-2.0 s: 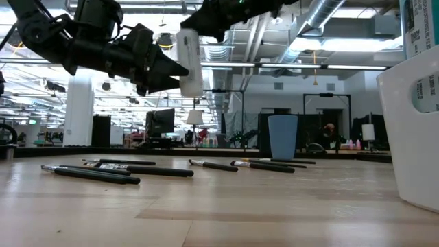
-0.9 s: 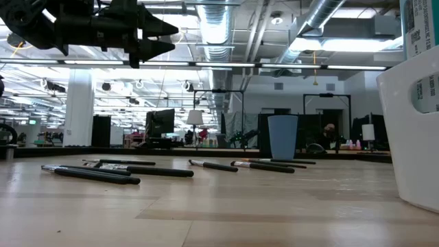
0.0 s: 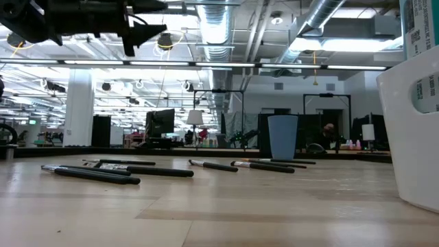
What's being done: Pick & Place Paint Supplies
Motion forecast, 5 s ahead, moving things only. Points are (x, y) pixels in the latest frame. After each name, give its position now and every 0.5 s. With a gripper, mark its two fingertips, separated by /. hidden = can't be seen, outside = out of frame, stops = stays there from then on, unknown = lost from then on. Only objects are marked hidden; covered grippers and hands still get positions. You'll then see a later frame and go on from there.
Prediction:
robot's left gripper: (167, 25)/(167, 5) (161, 6)/outside (161, 6)/outside (161, 6)/outside (161, 6)/outside (161, 7)/outside (161, 7)/outside (161, 6)/outside (163, 3)/outside outside outside

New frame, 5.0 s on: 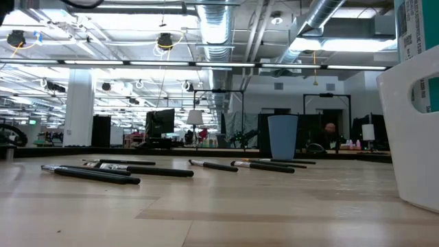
red paint bottle: hidden hidden hidden hidden hidden hidden hidden hidden hidden (95, 18) (141, 24)
robot's left gripper: outside outside outside outside outside outside outside outside outside outside (144, 2)/outside

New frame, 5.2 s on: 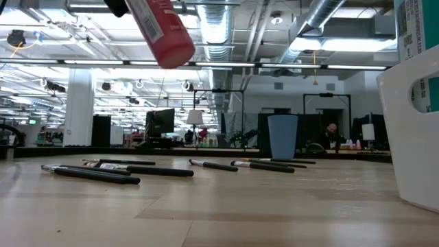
red paint bottle: (159, 26) (162, 31) (172, 26) (177, 26) (176, 27) (176, 27) (186, 20) hidden hidden hidden hidden
robot's left gripper: (150, 1)/outside (156, 6)/outside (164, 0)/outside (168, 1)/outside (170, 1)/outside outside outside outside outside outside outside

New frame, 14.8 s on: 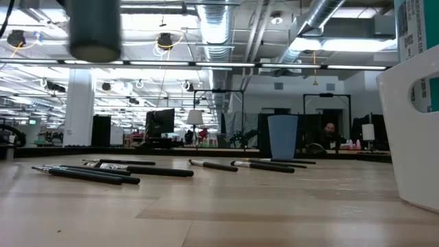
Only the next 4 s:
dark grey paint bottle: (95, 25) (126, 35) (143, 33) (149, 32) (153, 31) (156, 30) (158, 30) (158, 30) (164, 24)
robot's left gripper: outside (147, 27)/outside (158, 19)/outside (165, 20)/outside (166, 19)/outside stops

